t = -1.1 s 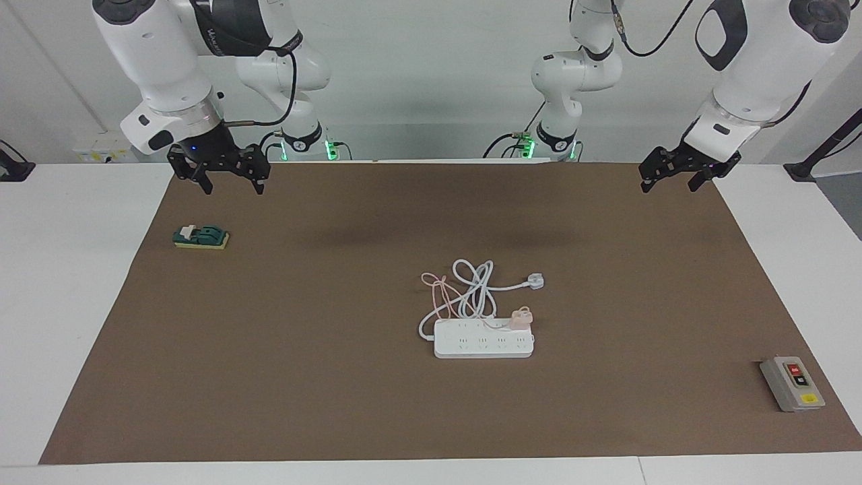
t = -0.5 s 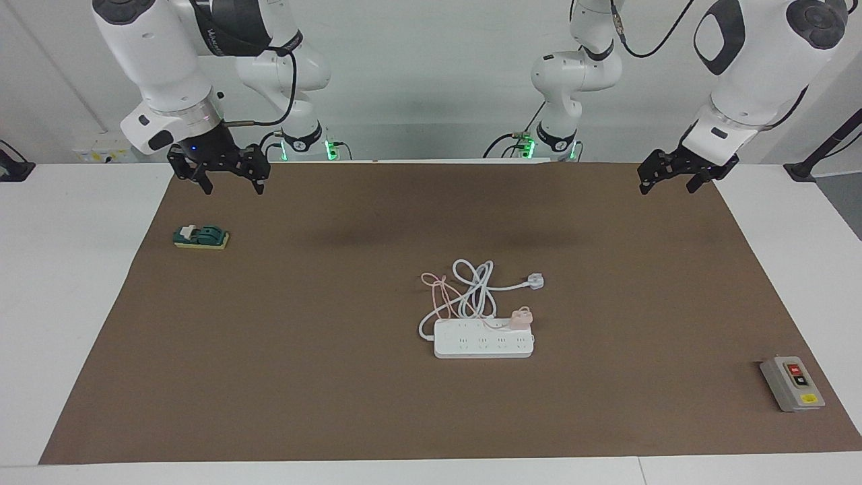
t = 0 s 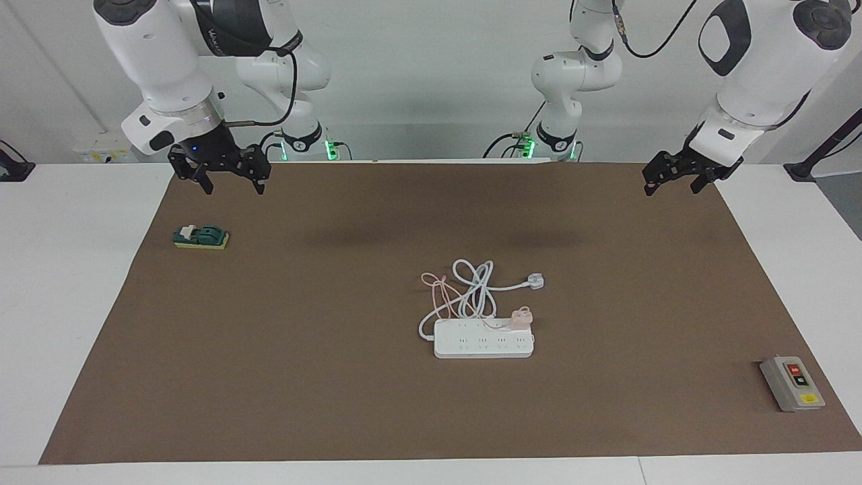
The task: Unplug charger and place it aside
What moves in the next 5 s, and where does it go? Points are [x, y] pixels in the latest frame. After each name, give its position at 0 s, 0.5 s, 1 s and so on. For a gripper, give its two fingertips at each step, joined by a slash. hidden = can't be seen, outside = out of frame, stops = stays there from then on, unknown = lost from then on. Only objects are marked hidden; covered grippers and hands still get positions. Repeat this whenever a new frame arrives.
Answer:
robot's left gripper: [651, 191]/[694, 189] [650, 207]/[682, 190] [625, 258]/[636, 227] [594, 292]/[583, 257] [557, 316]/[546, 281] [559, 324]/[545, 288] [538, 331]/[527, 296] [531, 336]/[521, 301] [523, 337]/[515, 309] [521, 329]/[518, 317] [521, 328]/[519, 318]
robot's right gripper: [213, 190]/[260, 190] [253, 199]/[294, 203] [355, 230]/[382, 247] [427, 271]/[440, 302] [454, 303]/[461, 339] [460, 312]/[467, 348] [460, 315]/[467, 351] [458, 323]/[465, 357] stops

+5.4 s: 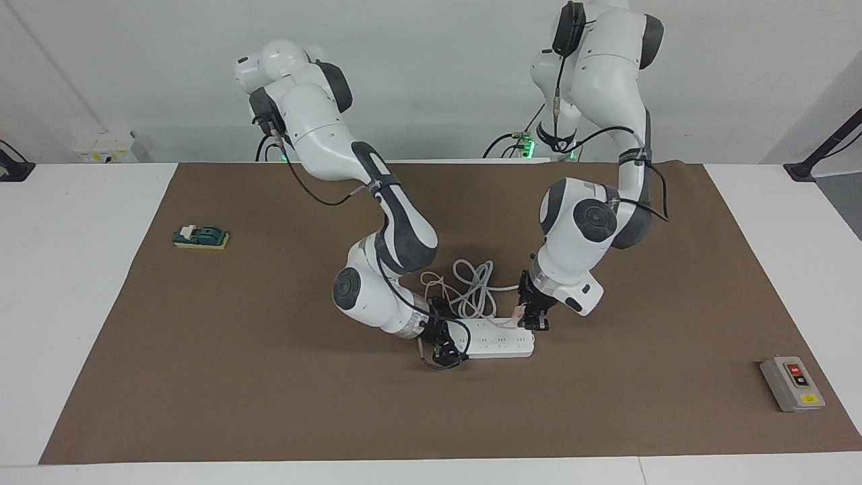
pink charger with cable: [521, 315] [604, 275] [673, 243] [690, 248] [667, 296] stops
robot's left gripper: [536, 319]/[534, 308] [598, 278]/[596, 266] [676, 250]/[678, 240] [687, 252]/[691, 243] [678, 254]/[695, 232] [689, 240]/[719, 226] [669, 200]/[709, 196] [647, 182]/[690, 182] [642, 186]/[684, 186] [635, 184]/[678, 183] [641, 187]/[684, 186]
robot's right gripper: [459, 323]/[465, 357] [459, 323]/[465, 358] [457, 313]/[464, 350] [402, 281]/[411, 319] [323, 238]/[348, 264] [238, 208]/[282, 214] [197, 182]/[248, 177] [192, 162]/[243, 158] [193, 167]/[242, 167] stops

